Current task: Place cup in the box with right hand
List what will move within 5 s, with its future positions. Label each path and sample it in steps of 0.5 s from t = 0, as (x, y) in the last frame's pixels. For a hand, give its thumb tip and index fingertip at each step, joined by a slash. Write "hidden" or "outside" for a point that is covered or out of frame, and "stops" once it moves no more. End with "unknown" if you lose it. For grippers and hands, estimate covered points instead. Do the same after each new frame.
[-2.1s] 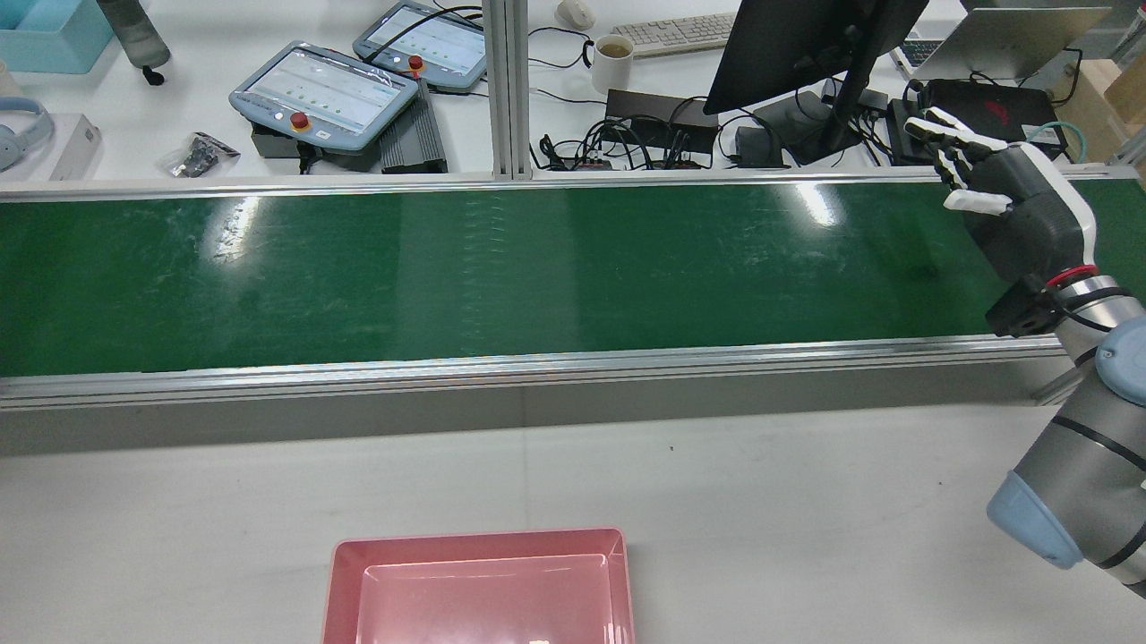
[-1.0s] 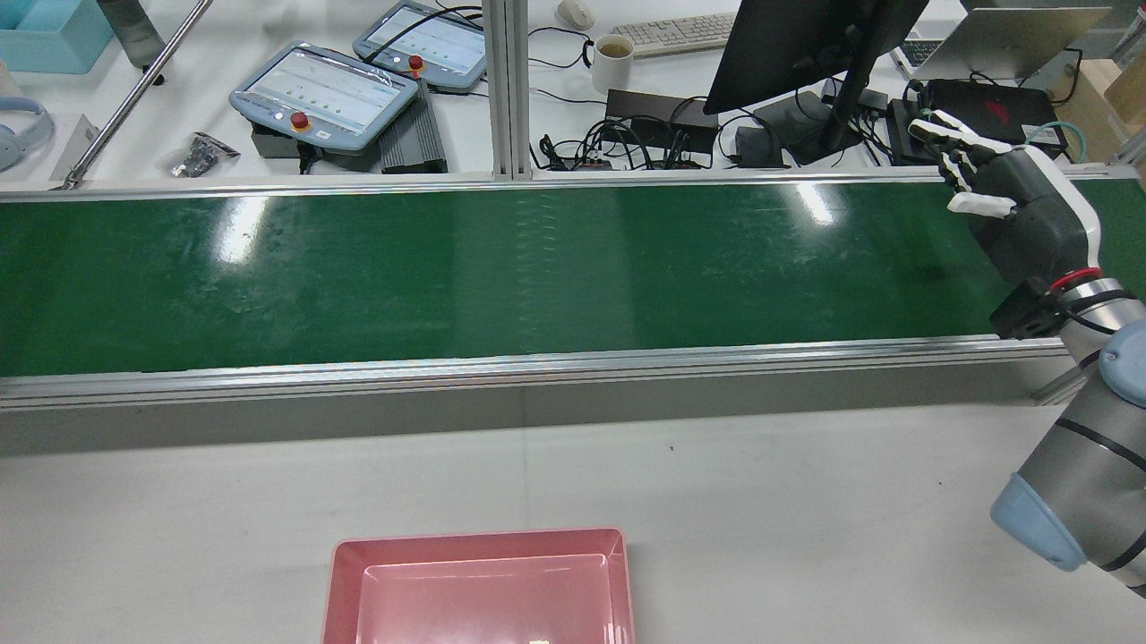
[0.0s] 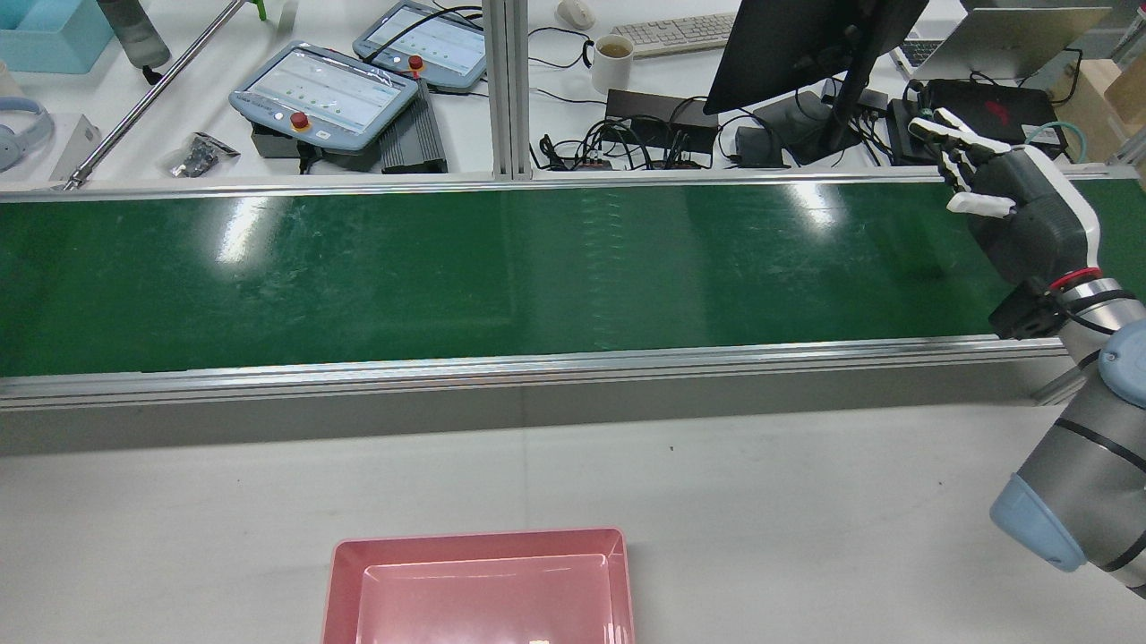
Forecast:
blue plastic cup: hidden hidden hidden (13, 206) (30, 203) (48, 200) (75, 198) (116, 197) (145, 196) (183, 195) (209, 195)
right robot hand: (951, 206)/(911, 123) (943, 204)/(904, 120) (874, 186)/(838, 113) (796, 166)/(764, 105) (753, 148)/(732, 94) (710, 129)/(701, 83) (767, 170)/(748, 109) (812, 157)/(803, 111) (836, 175)/(820, 123) (843, 190)/(822, 134) (845, 188)/(824, 133)

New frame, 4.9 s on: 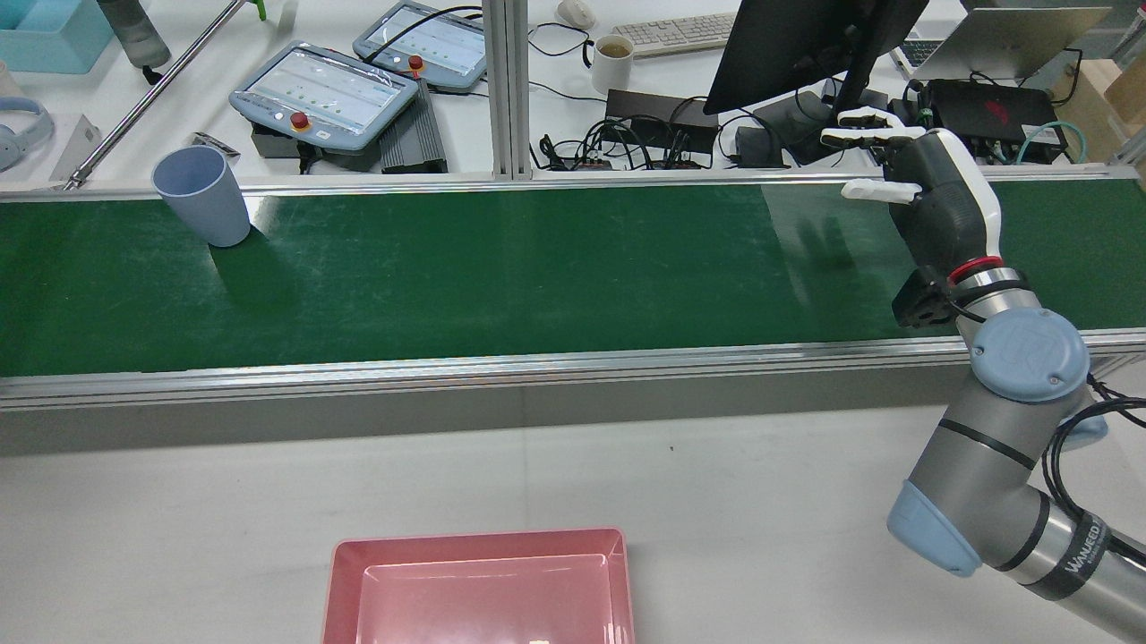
blue plastic cup: (202, 195) (239, 193) (250, 193) (293, 191) (325, 191) (365, 190) (390, 190) (420, 188) (454, 187) (486, 187) (519, 186)
right robot hand: (843, 190)/(822, 134) (854, 179)/(831, 129) (854, 179)/(831, 129) (854, 180)/(843, 90) (857, 170)/(838, 106) (841, 148)/(822, 98) (827, 136)/(810, 87) (815, 137)/(800, 85) (804, 148)/(789, 96) (794, 160)/(779, 110) (784, 172)/(768, 125)

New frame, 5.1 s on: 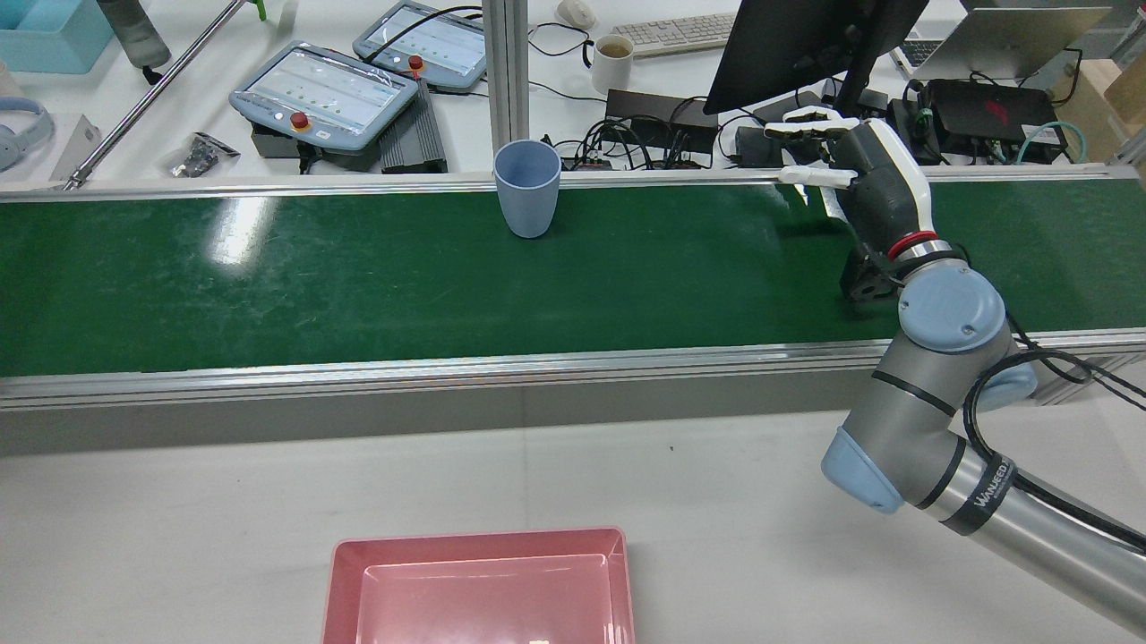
blue plastic cup: (528, 186) (552, 185) (581, 184) (614, 184) (643, 183) (667, 182) (693, 182) (716, 182) (736, 182) (768, 181) (775, 181)
right robot hand: (781, 175)/(765, 129) (774, 175)/(759, 127) (765, 181)/(753, 128) (754, 190)/(744, 133) (745, 195)/(735, 136) (741, 197)/(732, 138) (739, 201)/(731, 142) (738, 204)/(731, 145) (739, 205)/(735, 145) (744, 209)/(746, 146) (746, 209)/(753, 147)

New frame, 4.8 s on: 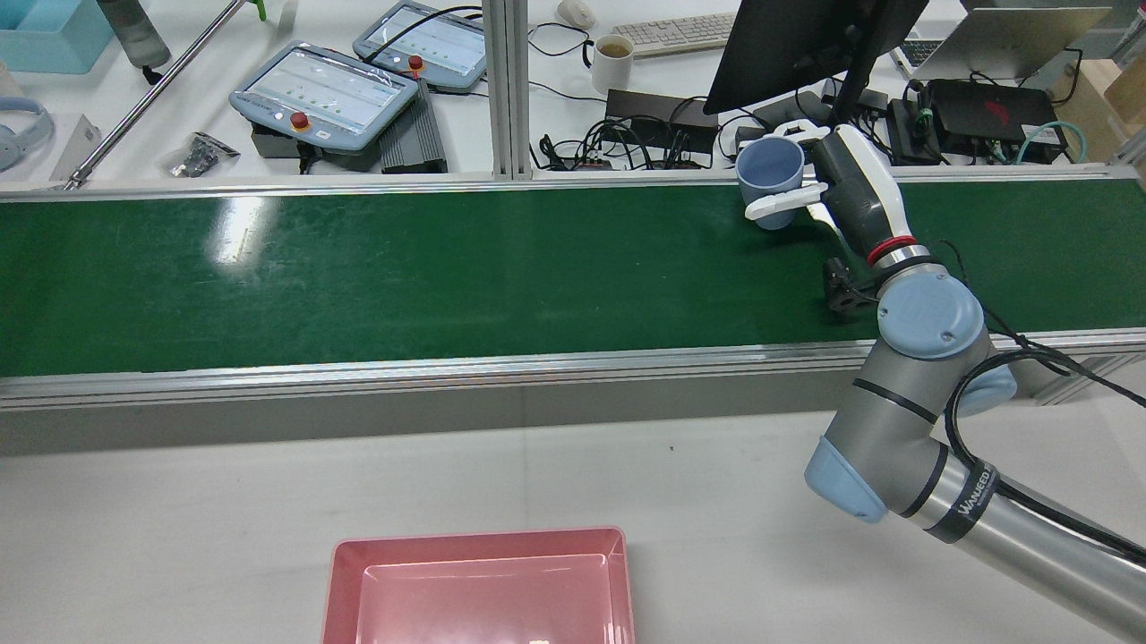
blue plastic cup: (772, 181) (780, 181) (784, 171) (748, 128) (591, 242) (501, 393) (490, 521) (508, 570) (520, 594) (526, 604) (549, 627)
right robot hand: (747, 213)/(750, 147) (746, 203)/(757, 148) (752, 191)/(756, 136) (716, 161)/(701, 88) (574, 297)/(531, 214) (489, 466)/(438, 373) (480, 602)/(429, 504) (513, 639)/(450, 556) (544, 642)/(463, 582) (552, 642)/(473, 593) (542, 618)/(476, 599)

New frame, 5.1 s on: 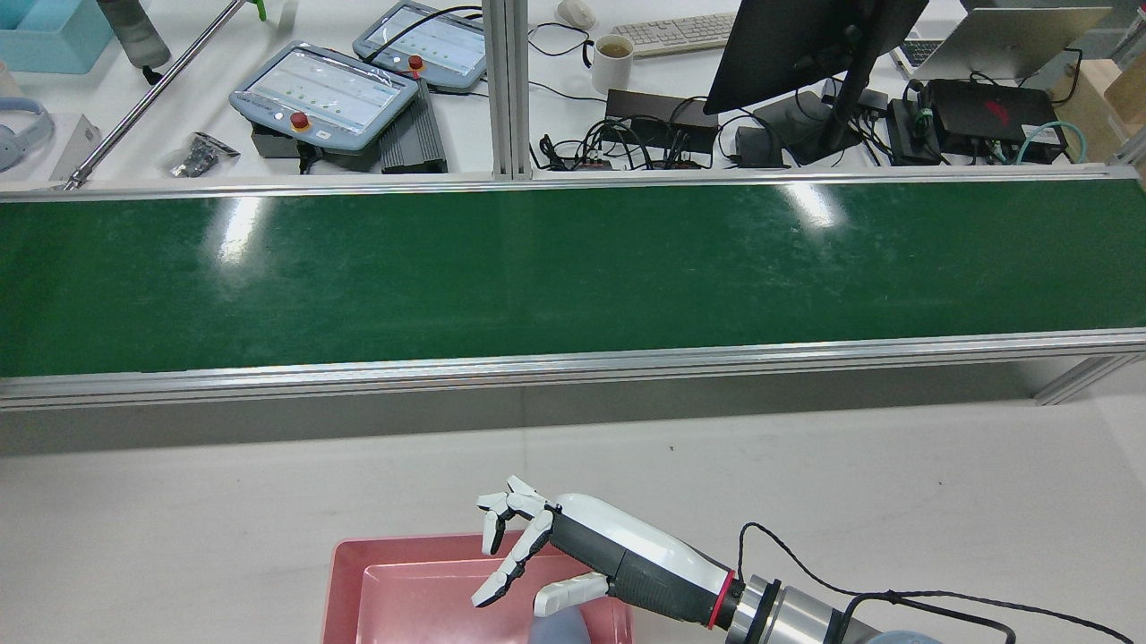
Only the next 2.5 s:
blue plastic cup: (559, 637) (573, 640) (588, 642) (589, 642) hidden hidden
right robot hand: (537, 606)/(476, 601) (568, 596)/(489, 532) (655, 513)/(559, 396) (790, 335)/(699, 246) (936, 233)/(853, 160) (1093, 201)/(1014, 145)

